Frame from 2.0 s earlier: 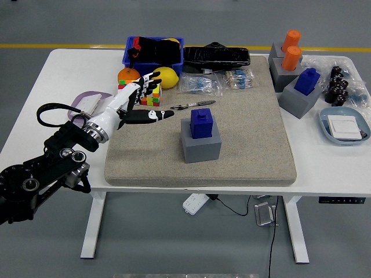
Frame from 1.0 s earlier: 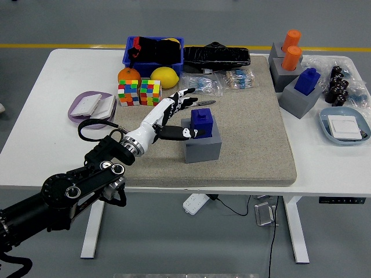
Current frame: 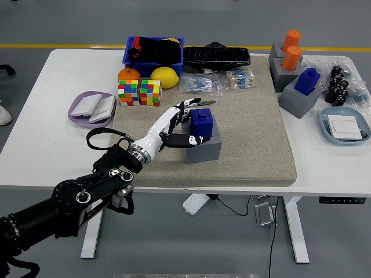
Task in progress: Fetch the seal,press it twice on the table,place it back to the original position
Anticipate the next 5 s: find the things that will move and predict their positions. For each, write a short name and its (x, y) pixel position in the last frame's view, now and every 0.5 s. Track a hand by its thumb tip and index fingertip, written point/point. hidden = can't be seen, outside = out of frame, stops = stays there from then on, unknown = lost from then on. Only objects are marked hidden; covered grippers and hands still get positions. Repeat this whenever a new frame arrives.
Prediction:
blue square seal: (202, 125) (201, 125) (202, 125) (202, 124) (202, 119) (195, 105) (160, 107) (145, 120) (141, 127) (146, 115) (194, 103)
black and white robot hand: (210, 138)/(201, 100) (210, 138)/(201, 101) (206, 126)/(200, 95) (207, 127)/(202, 98) (207, 121)/(201, 91) (200, 107)/(193, 77) (165, 108)/(155, 81) (151, 118)/(140, 96) (146, 125)/(134, 105) (150, 115)/(138, 93) (197, 104)/(191, 75)

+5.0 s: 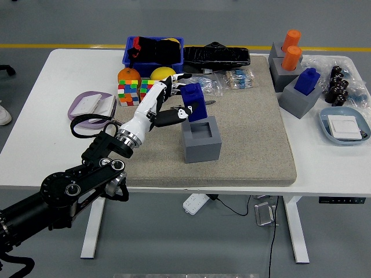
blue square seal: (194, 103) (211, 117) (205, 120) (202, 122) (203, 123) stops
black and white robot hand: (197, 104)/(191, 75) (214, 120)/(213, 90) (209, 122)/(208, 94) (206, 123)/(204, 97) (207, 127)/(205, 100) (206, 129)/(204, 101) (208, 136)/(203, 101) (209, 136)/(199, 98) (174, 98)/(165, 80) (110, 65)/(96, 52) (65, 58)/(47, 47)

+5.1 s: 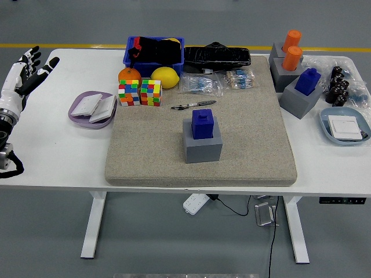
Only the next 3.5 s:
black and white robot hand: (58, 58)/(38, 47) (30, 64)/(8, 54) (21, 77)/(0, 68) (12, 87)/(0, 78) (11, 91)/(0, 82) (11, 91)/(0, 81) (12, 92)/(0, 82) (14, 90)/(0, 81)

